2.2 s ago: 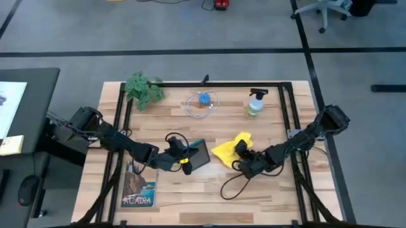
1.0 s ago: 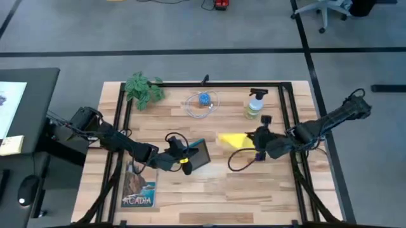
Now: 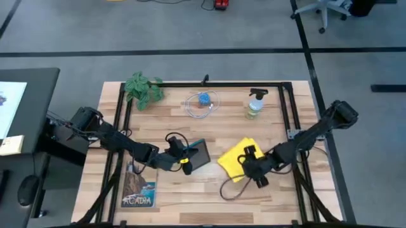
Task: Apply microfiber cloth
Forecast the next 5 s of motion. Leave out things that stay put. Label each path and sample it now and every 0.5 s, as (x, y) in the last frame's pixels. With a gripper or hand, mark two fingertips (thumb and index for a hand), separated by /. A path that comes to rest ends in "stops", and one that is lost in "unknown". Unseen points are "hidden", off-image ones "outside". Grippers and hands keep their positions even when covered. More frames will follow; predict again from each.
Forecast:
yellow microfiber cloth: (240, 159) (235, 163) (226, 163) (210, 151) (215, 162) (216, 160) (217, 158) (218, 159) (221, 163) (217, 152) (219, 147)
blue-edged tablet: (193, 156) (195, 157) (198, 158) (206, 159) (206, 152) (206, 153) (206, 154) (207, 155) (208, 156) stops
left gripper: (197, 150)/(199, 151) (197, 150)/(199, 151) (199, 151)/(201, 153) (207, 151)/(208, 154) (209, 148)/(210, 150) (209, 148)/(210, 151) (209, 148)/(210, 151) (209, 149)/(211, 152) stops
right gripper: (244, 157)/(240, 163) (237, 162)/(235, 166) (228, 162)/(228, 164) (215, 153)/(214, 155) (214, 166)/(213, 168) (216, 162)/(216, 164) (219, 158)/(218, 160) (221, 157)/(220, 158) (221, 162)/(220, 164) (220, 151)/(219, 153) (223, 147)/(222, 149)

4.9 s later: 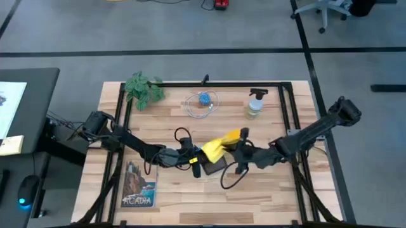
yellow microfiber cloth: (219, 146) (219, 153) (219, 161) (222, 153) (224, 164) (219, 160) (219, 166) (215, 168) (221, 162) (223, 161) (218, 153)
right gripper: (223, 145)/(222, 147) (223, 154)/(222, 156) (223, 163)/(223, 165) (226, 156)/(225, 157) (226, 165)/(225, 167) (223, 159)/(222, 161) (222, 163)/(221, 165) (217, 166)/(216, 168) (222, 160)/(221, 162) (223, 159)/(222, 161) (223, 150)/(222, 153)

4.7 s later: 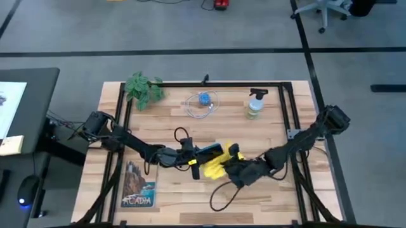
yellow microfiber cloth: (220, 163) (217, 147) (211, 148) (218, 162) (233, 158) (246, 154) (247, 154) (253, 154) stops
blue-edged tablet: (208, 157) (211, 159) (209, 158) (208, 155) (208, 161) (207, 166) (203, 168) stops
left gripper: (211, 152)/(213, 155) (211, 153)/(213, 156) (211, 151)/(212, 154) (211, 149)/(213, 151) (209, 156)/(210, 156) (207, 161)/(207, 159) (199, 161)/(201, 158) (197, 148)/(192, 156) (184, 135)/(180, 144) (168, 122)/(167, 130) (164, 121)/(165, 129)
right gripper: (221, 162)/(220, 164) (225, 142)/(224, 146) (214, 147)/(213, 150) (219, 162)/(218, 164) (237, 157)/(236, 158) (251, 152)/(251, 154) (251, 151)/(251, 153) (255, 145)/(256, 156) (257, 138)/(258, 148) (259, 132)/(260, 138) (257, 128)/(258, 133)

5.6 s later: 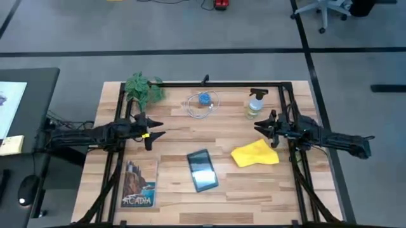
human hand: outside outside outside outside outside (3, 201)/(6, 188) (9, 196)/(18, 184) (12, 194)/(22, 182) stops

